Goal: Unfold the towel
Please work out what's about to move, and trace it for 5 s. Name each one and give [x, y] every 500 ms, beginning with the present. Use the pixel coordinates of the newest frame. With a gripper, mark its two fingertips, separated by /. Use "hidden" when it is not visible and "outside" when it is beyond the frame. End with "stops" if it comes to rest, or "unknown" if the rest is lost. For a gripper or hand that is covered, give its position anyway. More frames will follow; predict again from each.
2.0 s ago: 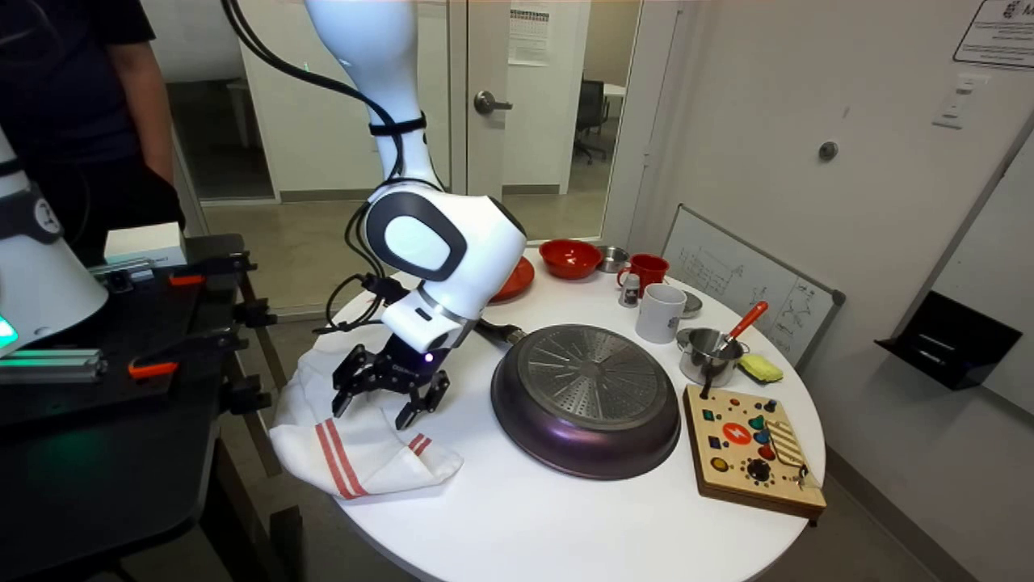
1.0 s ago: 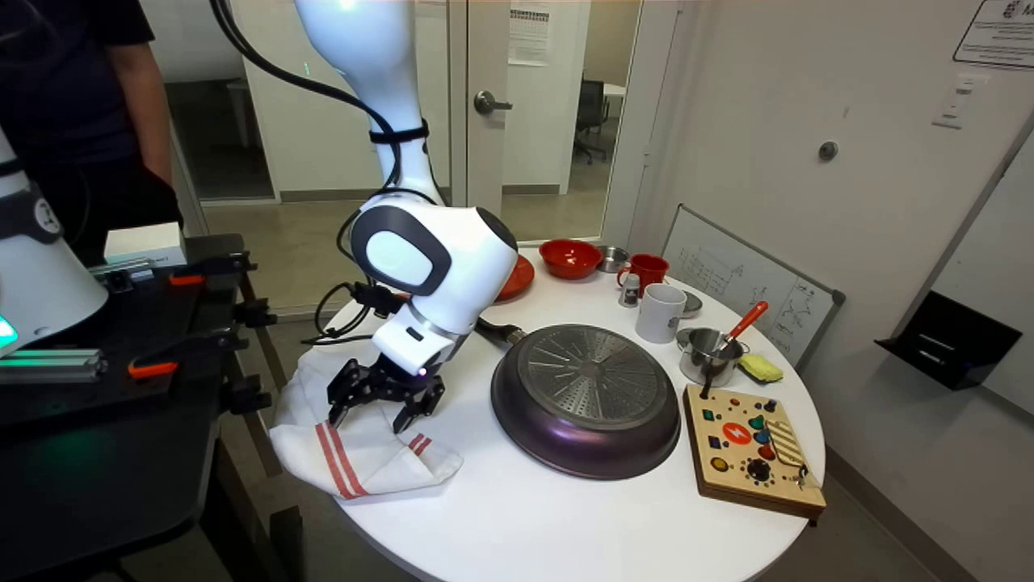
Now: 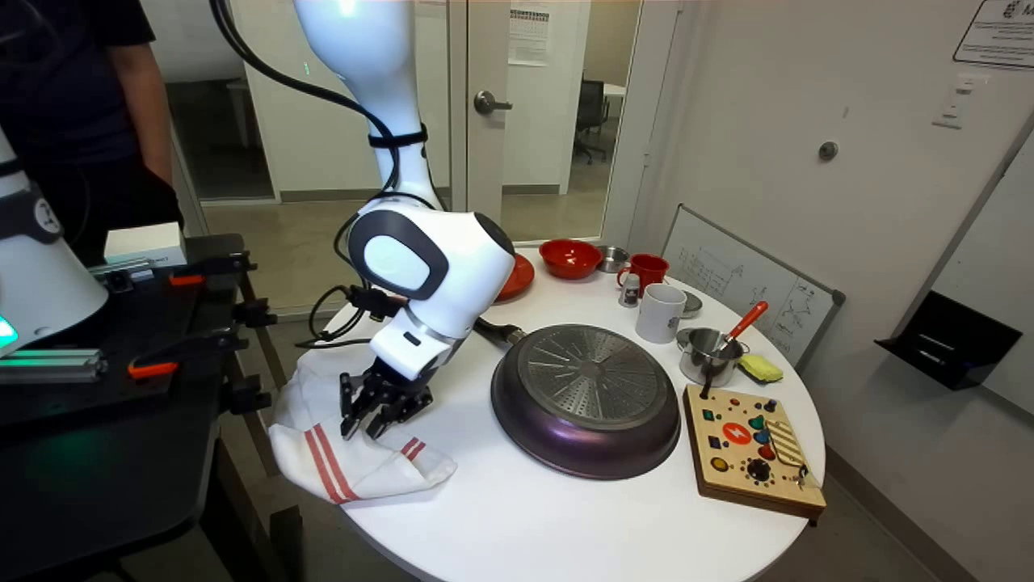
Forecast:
white towel with red stripes: [357, 409] [355, 407] [353, 404] [352, 406] [352, 414] [352, 423] [352, 429] [351, 436] [349, 440] [346, 441] [346, 428]
gripper: [345, 436]/[369, 438] [355, 438]/[358, 438] [353, 420]/[356, 421] [319, 407]/[322, 408] [306, 440]/[309, 440] [317, 470]/[320, 469] [307, 493]/[310, 491] [303, 511]/[306, 510] [293, 522]/[296, 520] [281, 530]/[296, 522] [323, 508]/[364, 482]

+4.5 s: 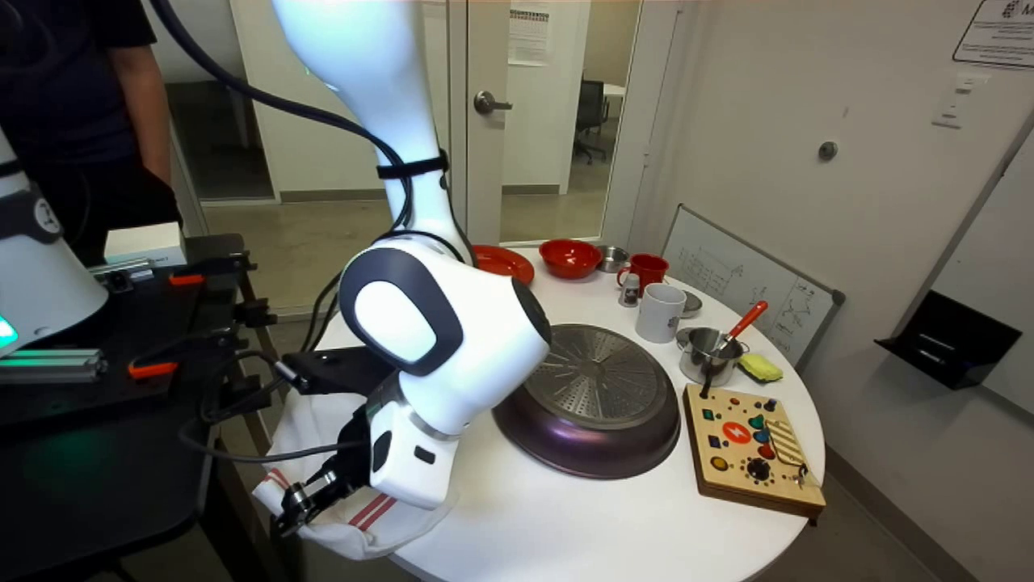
gripper: [281, 531]/[298, 521] [328, 504]/[369, 477] [374, 457]/[415, 436] [400, 380]/[450, 383] [409, 327]/[453, 339] [412, 304]/[455, 319] [445, 314]/[490, 318] [453, 288]/[492, 277] [437, 282]/[467, 260] [403, 306]/[419, 275] [376, 305]/[377, 272]

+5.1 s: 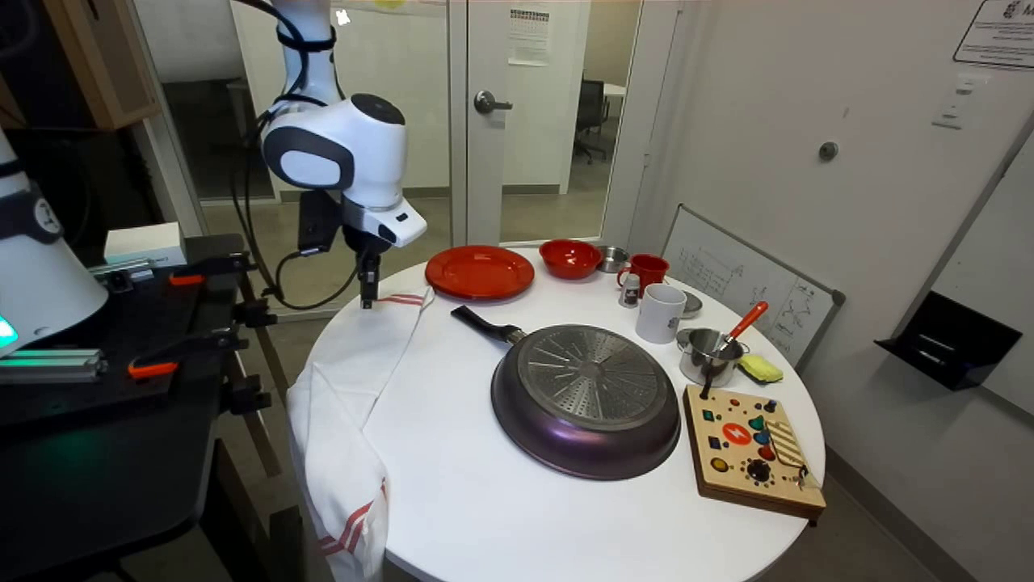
gripper: [368, 306]/[364, 274] [354, 303]/[343, 273] [356, 301]/[337, 274] [375, 301]/[349, 281] [392, 304]/[367, 284] [389, 300]/[365, 277] [377, 293]/[347, 275] [390, 290]/[359, 282] [397, 300]/[366, 295] [409, 322]/[385, 314] [411, 331]/[402, 327]

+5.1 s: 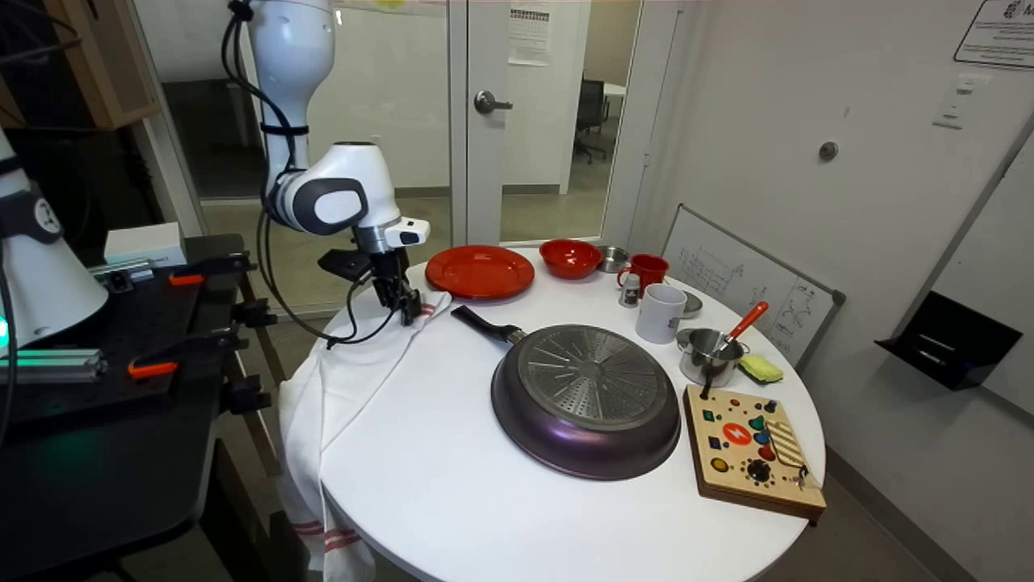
white towel with red stripes: [338, 412] [340, 352] [355, 321] [378, 307] [399, 296] [422, 297] [444, 303] [462, 306] [466, 313] [459, 323] [459, 323]
gripper: [408, 326]/[404, 324] [404, 278]/[403, 278] [428, 255]/[428, 255] [477, 252]/[477, 252] [503, 226]/[503, 226] [535, 241]/[534, 241] [559, 247]/[558, 247] [570, 237]/[570, 237] [574, 241]/[568, 243] [590, 236]/[572, 240] [571, 249]/[544, 247]

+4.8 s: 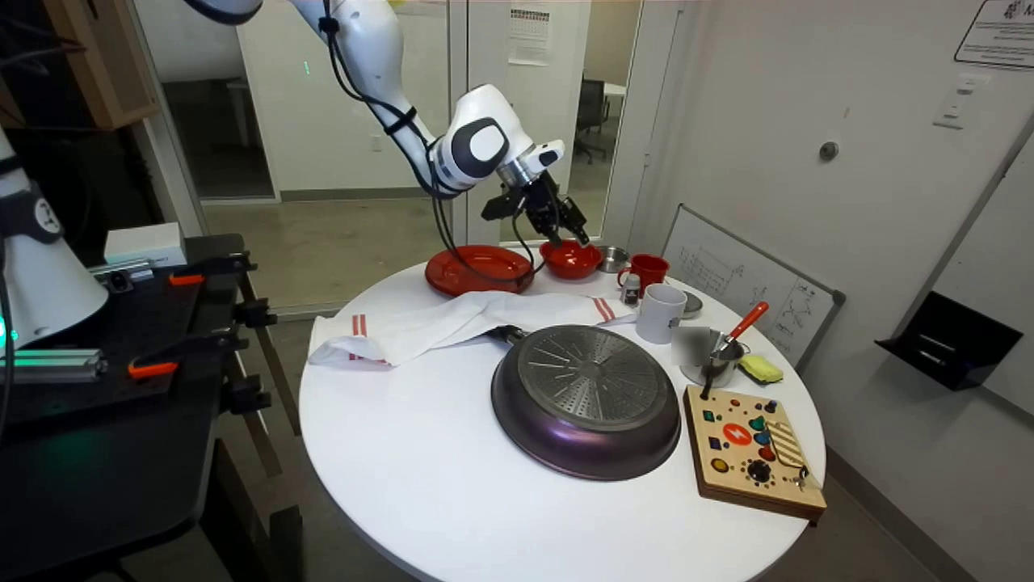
gripper: [584, 244]/[560, 246] [539, 267]/[511, 259] [474, 292]/[455, 280] [397, 307]/[400, 294] [316, 335]/[346, 320] [332, 324]/[368, 306] [328, 315]/[350, 289] [312, 334]/[338, 311] [328, 339]/[352, 318] [328, 345]/[352, 324] [349, 361]/[369, 338]

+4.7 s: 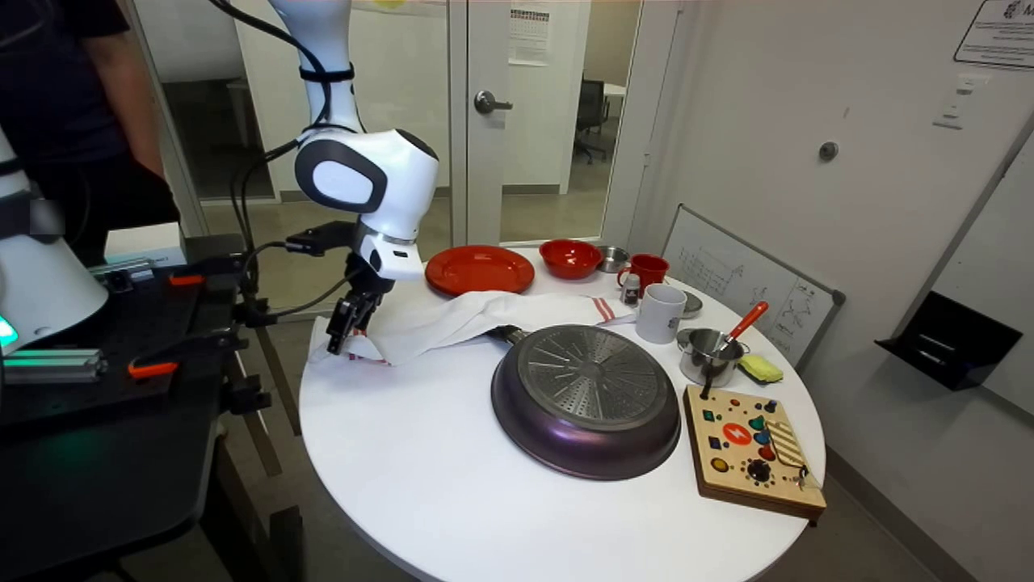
gripper: [337, 352]/[360, 330] [356, 365]/[371, 346] [376, 349]/[379, 344] [373, 312]/[374, 312] [366, 279]/[366, 279] [344, 281]/[344, 280] [352, 277]/[351, 272] [355, 280]/[344, 257] [422, 281]/[411, 258] [484, 276]/[475, 262] [515, 276]/[517, 266]

